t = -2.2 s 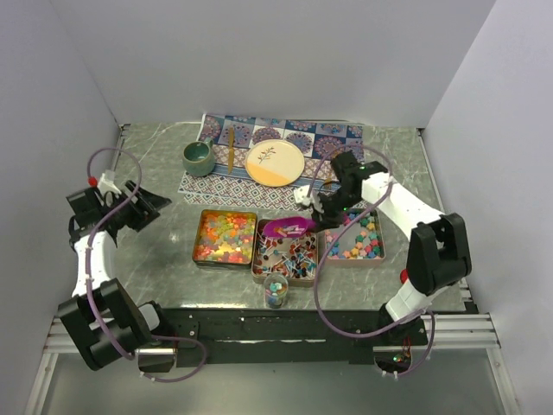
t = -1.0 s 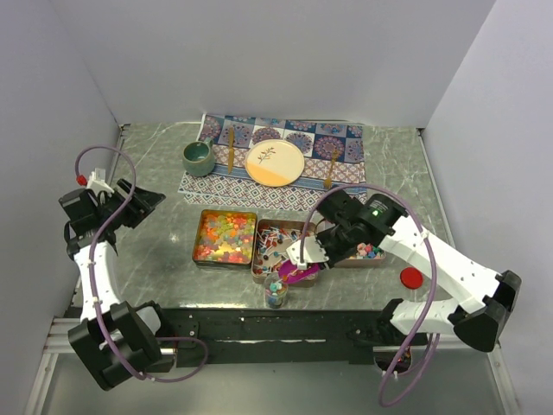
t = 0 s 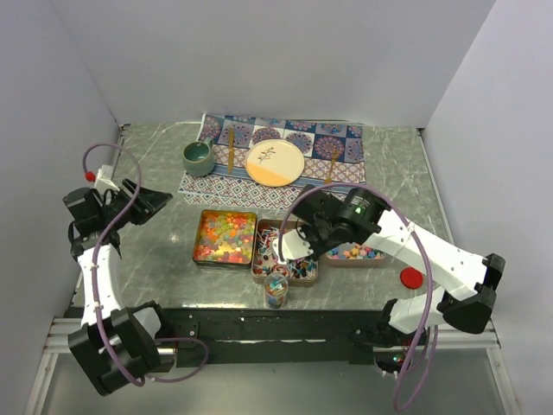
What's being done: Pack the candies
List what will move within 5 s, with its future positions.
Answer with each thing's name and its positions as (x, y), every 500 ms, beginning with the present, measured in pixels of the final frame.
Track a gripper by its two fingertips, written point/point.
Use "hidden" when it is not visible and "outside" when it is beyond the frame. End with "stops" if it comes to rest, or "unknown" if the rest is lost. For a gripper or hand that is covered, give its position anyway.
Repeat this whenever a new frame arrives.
magenta scoop: hidden (260, 225) (232, 190) (237, 193) (243, 210) (230, 211) hidden hidden (254, 211) (249, 221) (240, 228)
dark lollipop: hidden (251, 294) (248, 280) (250, 275) stops
robot's left gripper: (165, 202)/(171, 195) (208, 202)/(208, 202) (219, 208)/(219, 208) (190, 196)/(192, 195) (188, 234)/(188, 234) (204, 210)/(204, 210) (204, 197)/(204, 197) (188, 188)/(188, 188) (173, 245)/(173, 245) (179, 257)/(179, 257) (181, 258)/(181, 258)
robot's right gripper: (326, 237)/(322, 229) (286, 216)/(284, 208) (248, 190)/(248, 182) (271, 195)/(269, 188) (276, 200)/(273, 193) (264, 197)/(261, 191) (248, 192)/(245, 185) (249, 187)/(246, 180) (278, 197)/(275, 191) (277, 204)/(273, 198) (265, 208)/(260, 203)

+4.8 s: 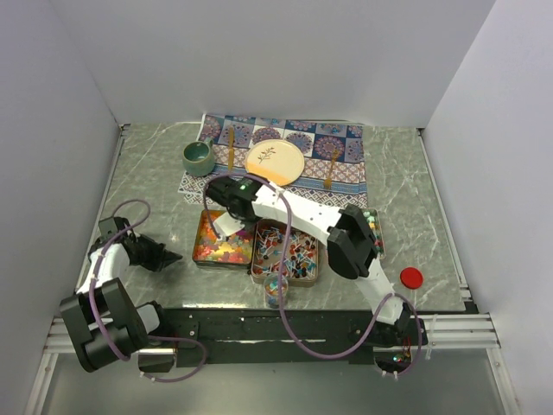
magenta scoop: (243, 227) (235, 232) (224, 245) (220, 255) (213, 264) (218, 248) (250, 224) (288, 248) (297, 263) hidden hidden
tin of gummy candies: (225, 239) (225, 239) (222, 245) (221, 251) stops
dark lollipop: (250, 275) (250, 275) (250, 278) (250, 284) (250, 291) (254, 300) (250, 292) (250, 295) stops
robot's left gripper: (180, 256)/(180, 256) (183, 259)/(183, 259) (188, 257)/(188, 257) (190, 259)/(190, 259) (190, 254)/(190, 254) (185, 229)/(186, 228) (175, 215)/(179, 201) (170, 205)/(175, 193) (164, 198)/(169, 187) stops
robot's right gripper: (268, 206)/(263, 200) (252, 213)/(247, 208) (243, 223)/(238, 218) (239, 236)/(233, 232) (235, 243)/(230, 239) (240, 239)/(235, 234) (269, 208)/(265, 202) (325, 235)/(321, 228) (331, 240)/(326, 233) (323, 236)/(318, 230) (325, 234)/(318, 228)

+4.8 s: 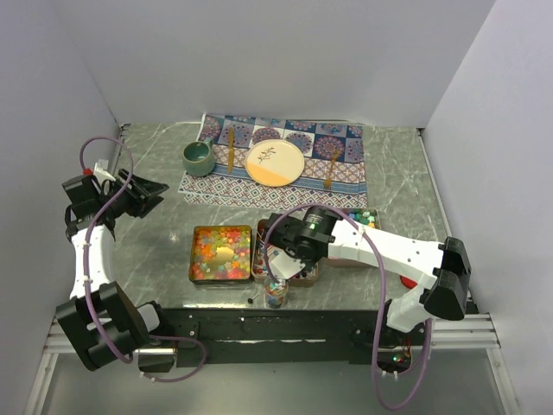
magenta scoop: hidden (300, 254) (296, 252) hidden hidden (386, 177) (392, 180) stops
red jar lid: (411, 278) (411, 278) (411, 278) (411, 278) hidden hidden hidden (411, 278) (411, 278) (412, 278) (419, 259)
robot's left gripper: (162, 197)/(167, 186) (163, 199)/(167, 188) (163, 200)/(168, 189) (163, 200)/(168, 189) (164, 184)/(171, 174) (182, 185)/(194, 182) (212, 191)/(224, 195) (213, 178)/(225, 183) (213, 161)/(226, 165) (199, 161)/(214, 167) (198, 163)/(213, 169)
robot's right gripper: (325, 237)/(319, 231) (323, 230)/(316, 225) (319, 228)/(312, 223) (321, 218)/(315, 212) (375, 190)/(381, 187) (390, 201)/(396, 200) (388, 196)/(405, 192) (391, 212)/(411, 196) (404, 282)/(417, 260) (401, 290)/(415, 272) (405, 284)/(415, 270)

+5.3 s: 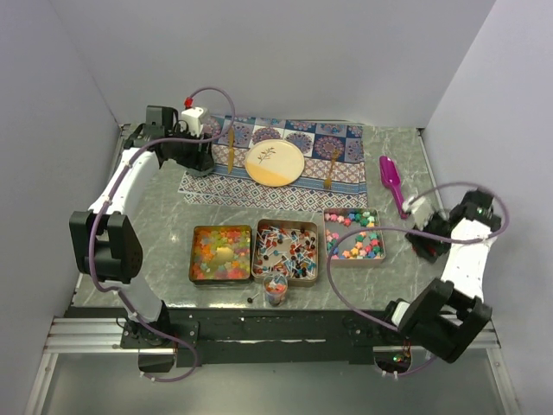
red jar lid: (423, 246) (333, 213) (278, 271) hidden hidden hidden hidden hidden (276, 282) stops
robot's left gripper: (200, 159)/(215, 165) (171, 151)/(191, 151) (131, 153)/(155, 146) (125, 159)/(149, 151) (131, 163)/(154, 156) (138, 164)/(159, 157) (142, 160)/(163, 155) (168, 181)/(188, 189) (225, 247)/(224, 264) (247, 288)/(247, 288) (268, 282)/(265, 302)
robot's right gripper: (417, 254)/(429, 239) (325, 219)/(327, 195) (288, 288)/(275, 266) (279, 298)/(264, 279) (281, 294)/(267, 276) (283, 290)/(271, 271) (291, 300)/(279, 272) (315, 273)/(312, 242) (347, 211)/(366, 190) (349, 217)/(364, 205) (356, 206)/(375, 194)

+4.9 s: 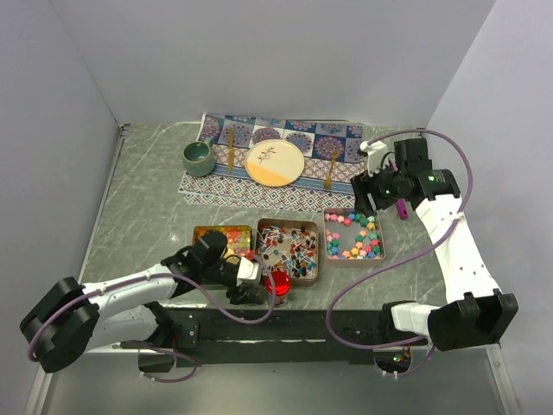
red jar lid: (277, 282) (283, 284) (284, 283) (284, 282) (284, 282) (283, 283) (286, 282) (287, 281) (289, 282) (292, 284) (295, 284)
clear glass jar: (276, 290) (282, 292) (283, 291) (283, 290) (283, 290) (283, 290) (285, 290) (286, 290) (288, 290) (290, 291) (293, 291)
robot's left gripper: (267, 283)/(263, 302) (276, 283)/(279, 304) (281, 282)/(284, 307) (282, 285)/(286, 304) (282, 284)/(286, 304) (282, 284)/(286, 303) (283, 283)/(287, 302) (284, 282)/(288, 302) (283, 283)/(288, 302) (286, 283)/(290, 302) (288, 285)/(292, 304)
robot's right gripper: (355, 208)/(374, 196) (350, 209)/(369, 195) (349, 220)/(366, 203) (325, 271)/(323, 242) (299, 289)/(288, 260) (297, 297)/(282, 270) (325, 310)/(310, 282) (309, 289)/(295, 260) (302, 297)/(282, 271) (310, 299)/(290, 272) (316, 301)/(299, 272)

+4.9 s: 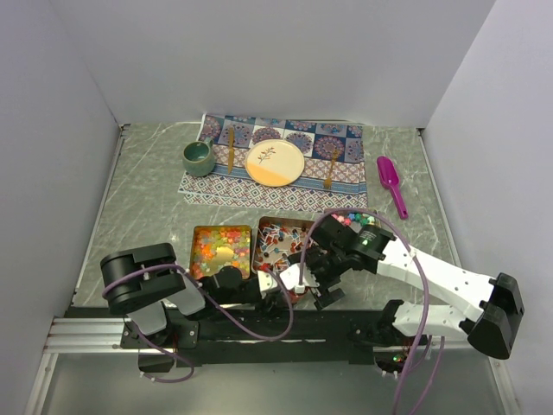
robot's left gripper: (288, 285)/(291, 304) (289, 282)/(293, 302) (289, 282)/(293, 301) (290, 281)/(295, 300) (292, 280)/(296, 299) (292, 281)/(296, 300) (294, 279)/(298, 298) stops
robot's right gripper: (317, 301)/(300, 273) (322, 295)/(307, 267) (308, 285)/(290, 258) (306, 291)/(286, 270) (301, 290)/(288, 272) (294, 291)/(291, 270) (324, 282)/(324, 253) (309, 276)/(289, 251) (312, 291)/(288, 271) (305, 290)/(290, 272) (299, 290)/(292, 269)

